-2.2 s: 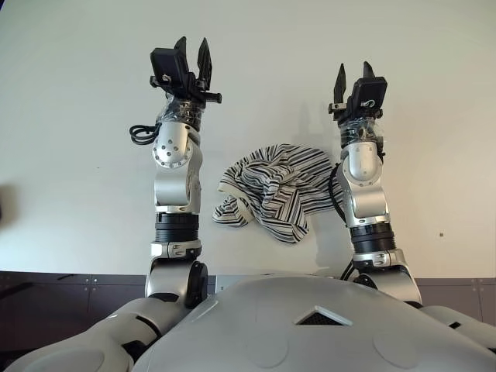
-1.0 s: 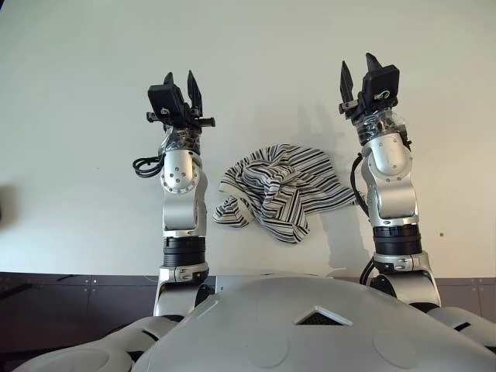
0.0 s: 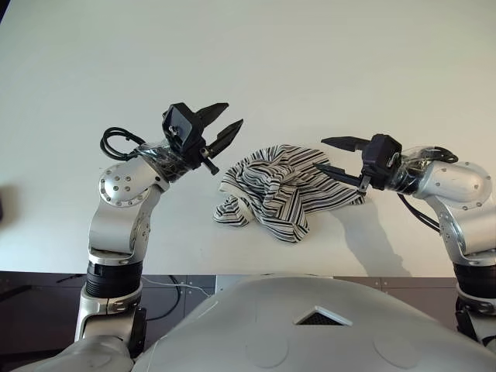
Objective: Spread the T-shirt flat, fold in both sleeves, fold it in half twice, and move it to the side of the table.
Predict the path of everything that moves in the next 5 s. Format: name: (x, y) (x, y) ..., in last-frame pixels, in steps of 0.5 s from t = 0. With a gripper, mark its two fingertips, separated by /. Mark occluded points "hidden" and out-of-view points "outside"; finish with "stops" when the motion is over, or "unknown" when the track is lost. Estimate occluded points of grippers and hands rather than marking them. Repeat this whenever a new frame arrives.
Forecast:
striped T-shirt: (282, 188) (291, 187) (306, 183) (307, 180) (316, 158) (324, 153) (327, 156) (329, 158) (327, 159) stops
left gripper: (229, 104)/(243, 119) (233, 180)/(237, 196) (233, 163)/(238, 180) (258, 146)/(266, 161) (256, 150)/(262, 164) (256, 159)/(261, 173) (257, 162)/(262, 177) (258, 164)/(261, 181) (255, 166)/(259, 182) (254, 168)/(257, 184) (249, 162)/(254, 180)
right gripper: (321, 140)/(312, 164) (339, 166)/(335, 184) (359, 157)/(355, 179) (319, 179)/(316, 202) (356, 133)/(351, 156) (334, 139)/(328, 162) (344, 152)/(339, 174) (367, 163)/(363, 182) (334, 191)/(333, 211) (311, 216)/(312, 236) (330, 192)/(330, 206)

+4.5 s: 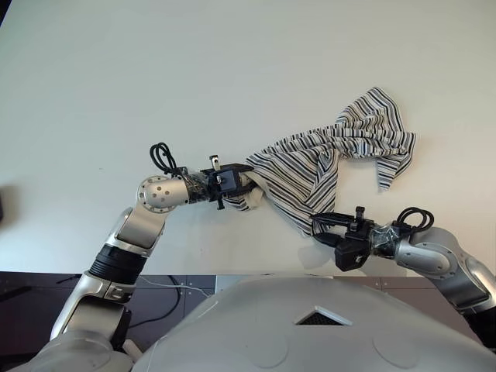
striped T-shirt: (325, 160) (324, 160) (322, 160) (322, 160) (322, 160) (322, 160) (322, 160) (322, 160) (322, 160) (327, 157) (342, 156)
left gripper: (254, 168)/(257, 184) (249, 162)/(254, 180) (245, 156)/(251, 175) (238, 159)/(244, 178) (232, 169)/(235, 187) (231, 171)/(232, 190) (229, 170)/(230, 189) (229, 171)/(230, 189) (231, 171)/(232, 189) (227, 157)/(232, 173) (238, 166)/(244, 182)
right gripper: (311, 216)/(312, 236) (330, 192)/(330, 206) (348, 167)/(348, 177) (338, 184)/(336, 193) (301, 228)/(300, 241) (299, 221)/(299, 233) (304, 211)/(305, 225) (300, 207)/(303, 223) (294, 211)/(298, 222) (345, 175)/(347, 185) (400, 144)/(401, 156)

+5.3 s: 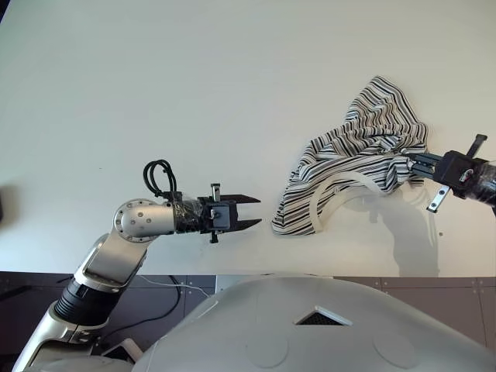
striped T-shirt: (357, 159) (357, 159) (358, 155) (353, 138) (337, 68) (296, 54) (276, 81) (283, 80) (299, 70) (306, 16) (296, 4)
left gripper: (261, 202)/(262, 220) (282, 222)/(281, 239) (283, 210)/(281, 220) (251, 142)/(253, 149) (191, 24)/(195, 26) outside outside outside outside outside outside
right gripper: (404, 155)/(405, 166) (392, 155)/(395, 168) (391, 156)/(394, 169) (412, 122)/(412, 137) outside outside outside outside outside outside outside

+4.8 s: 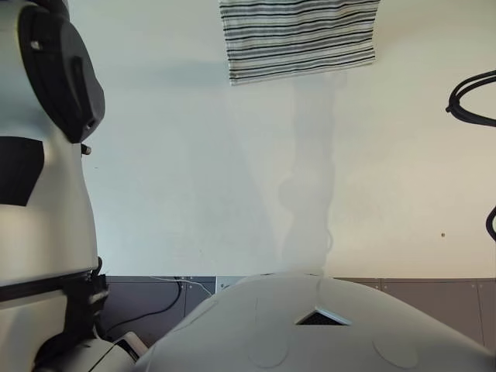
striped T-shirt: (299, 4) (292, 4) (306, 102) (306, 138) (305, 174) (305, 180) (305, 179) (306, 176) (300, 148) stops
left gripper: outside outside (184, 85)/(192, 97) (206, 114)/(212, 127) (227, 142)/(231, 157) (247, 159)/(249, 172) (266, 174)/(267, 184) (273, 123)/(274, 133) (267, 93)/(270, 102) (205, 98)/(211, 105) (157, 107)/(166, 113)
right gripper: outside outside (443, 89)/(443, 107) (423, 118)/(422, 133) (403, 146)/(400, 158) (404, 135)/(400, 146) (409, 114)/(405, 124) (354, 106)/(352, 115) (360, 61)/(357, 72) (379, 142)/(377, 152) (395, 205)/(393, 215)

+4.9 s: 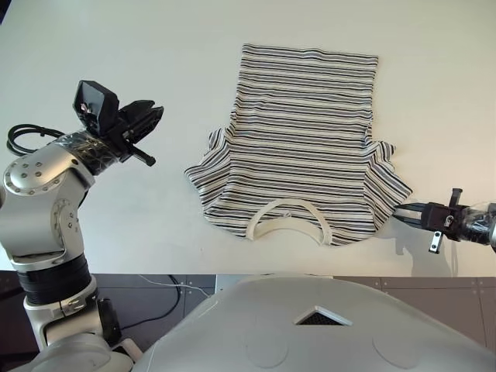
striped T-shirt: (300, 151) (300, 151) (300, 151) (300, 151) (300, 151) (301, 151) (305, 150) (305, 150) (305, 150) (317, 147) (318, 147)
left gripper: (155, 102)/(164, 108) (166, 128)/(173, 132) (178, 153)/(183, 156) (187, 172)/(192, 174) (188, 165)/(192, 167) (205, 167)/(209, 169) (246, 182)/(250, 185) (253, 171)/(260, 182) (222, 191)/(226, 202) (250, 163)/(256, 175) (246, 171)/(254, 182)
right gripper: (394, 206)/(392, 215) (401, 202)/(399, 211) (409, 198)/(405, 206) (414, 195)/(410, 203) (409, 197)/(405, 204) (402, 195)/(398, 203) (391, 189)/(387, 198) (390, 187)/(387, 196) (391, 185)/(387, 194) (410, 171)/(405, 181) (413, 185)/(405, 190)

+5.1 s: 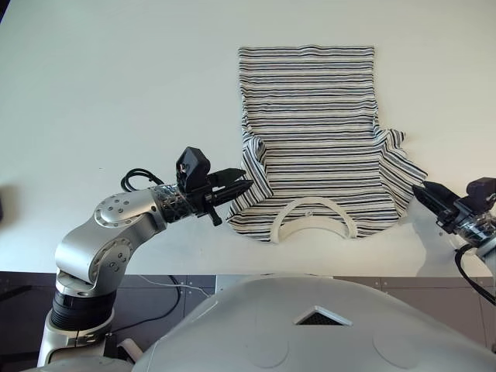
left gripper: (246, 171)/(254, 182) (246, 173)/(254, 184) (246, 174)/(254, 184) (246, 173)/(254, 184) (246, 171)/(253, 182) (247, 170)/(255, 181) (243, 179)/(249, 191) (234, 192)/(237, 206) (226, 205)/(225, 222) (238, 209)/(232, 222) (240, 210)/(233, 222)
right gripper: (422, 182)/(412, 186) (425, 175)/(414, 177) (429, 175)/(421, 177) (424, 171)/(419, 173) (416, 157)/(412, 160) (376, 165)/(372, 168) (364, 174)/(359, 178) (382, 170)/(377, 175) (401, 167)/(394, 173) (397, 174)/(391, 181) (408, 191)/(403, 207)

